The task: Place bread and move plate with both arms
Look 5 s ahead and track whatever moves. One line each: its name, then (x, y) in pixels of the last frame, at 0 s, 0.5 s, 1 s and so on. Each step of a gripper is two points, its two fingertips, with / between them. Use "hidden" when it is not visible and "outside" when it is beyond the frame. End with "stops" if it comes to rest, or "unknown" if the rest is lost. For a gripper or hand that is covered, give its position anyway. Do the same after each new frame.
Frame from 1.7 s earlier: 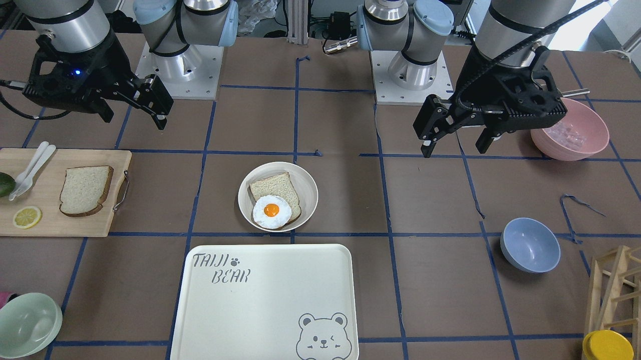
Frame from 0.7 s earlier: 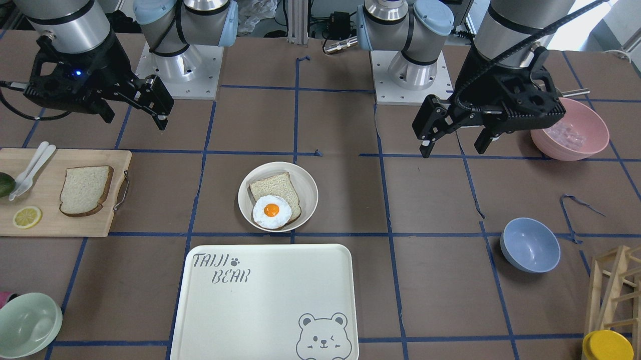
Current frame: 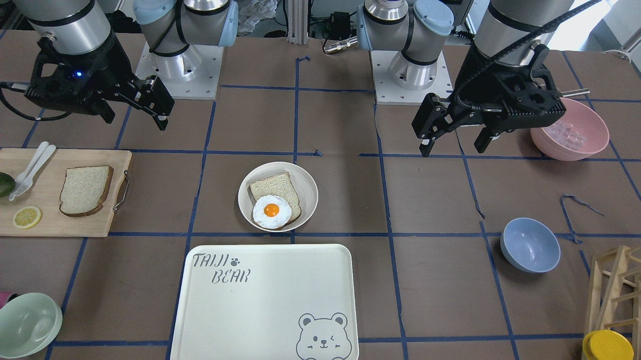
robot's right gripper: (163, 127)/(114, 120) (164, 126)/(115, 120) (168, 124)/(119, 119) (170, 123)/(121, 118) (167, 127)/(118, 120) (121, 150)/(76, 134) (105, 180)/(68, 163) (99, 200)/(76, 188) (103, 207)/(83, 194) (104, 208)/(88, 198) (101, 207)/(91, 200)

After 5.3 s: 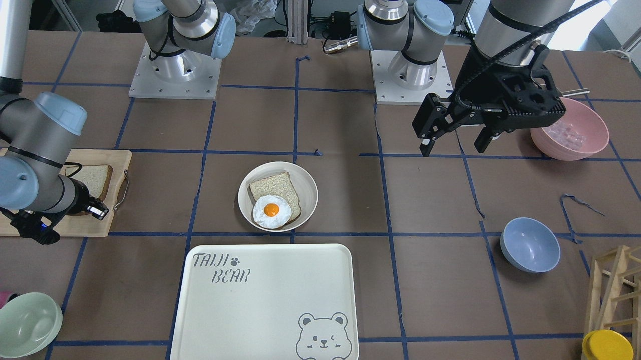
bread slice with dark crust: (85, 190) (86, 191) (89, 190) (107, 191) (142, 188) (204, 182) (261, 180) (277, 187) (279, 195) (279, 201) (279, 201)
robot's right gripper: (98, 204)/(96, 204) (93, 205)/(93, 205) (76, 201)/(76, 201) (79, 196)/(78, 195) (137, 191)/(136, 191) (214, 178)/(214, 178) (256, 171)/(255, 171) (273, 175)/(272, 175) (280, 189)/(278, 188) (291, 197)/(284, 195) (294, 199)/(268, 190)

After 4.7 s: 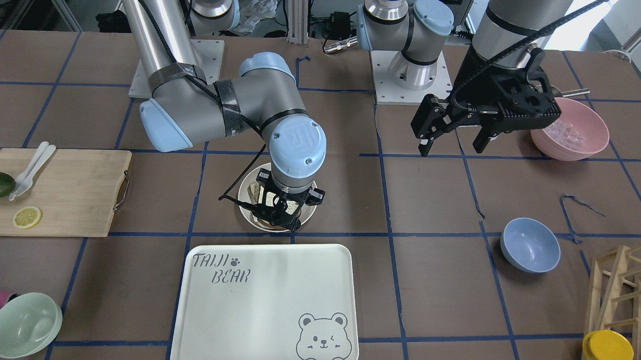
bread slice with dark crust: (279, 201) (279, 201) (279, 201) (279, 201) (279, 201) (279, 201) (279, 201) (278, 202) (275, 205) (271, 220) (267, 245)
round white plate: (278, 196) (278, 196) (278, 196) (278, 196) (278, 196) (278, 196) (278, 196) (277, 197) (275, 199) (271, 213) (266, 238)
pale bread slice: (275, 196) (275, 196) (275, 196) (275, 196) (275, 196) (275, 196) (275, 196) (274, 197) (272, 199) (268, 212) (263, 237)
fried egg: (271, 211) (271, 211) (271, 211) (271, 211) (271, 211) (271, 211) (271, 211) (270, 212) (268, 215) (263, 230) (258, 256)
robot's left gripper: (477, 143)/(426, 150) (474, 145)/(423, 151) (440, 159)/(395, 164) (373, 168)/(333, 173) (357, 170)/(324, 177) (345, 168)/(316, 176) (337, 171)/(311, 178) (325, 174)/(316, 177) (319, 178)/(317, 178) (316, 183)/(315, 183) (321, 191)/(320, 191)
robot's right gripper: (294, 198)/(282, 194) (279, 199)/(239, 188) (197, 184)/(150, 177) (172, 168)/(122, 164) (170, 148)/(120, 144) (170, 137)/(120, 134) stops

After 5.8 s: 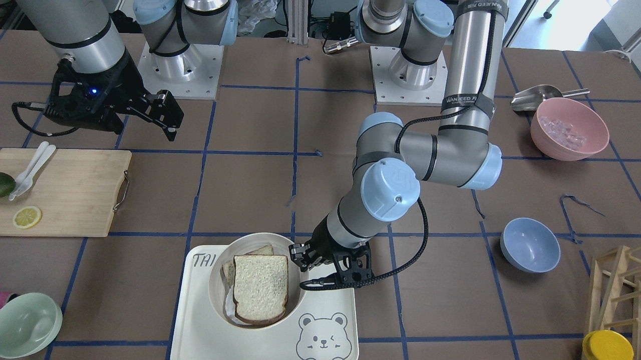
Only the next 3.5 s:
bread slice with dark crust: (260, 288) (260, 301) (260, 313) stops
round white plate: (257, 280) (256, 293) (254, 306) stops
pale bread slice: (254, 278) (253, 291) (251, 303) stops
fried egg: (249, 301) (248, 314) (247, 327) stops
robot's left gripper: (314, 252)/(312, 252) (312, 276)/(310, 276) (314, 278)/(307, 279) (341, 267)/(311, 271) (413, 194)/(374, 194) (456, 122)/(413, 123) (463, 135)/(415, 138) (468, 140)/(414, 142)

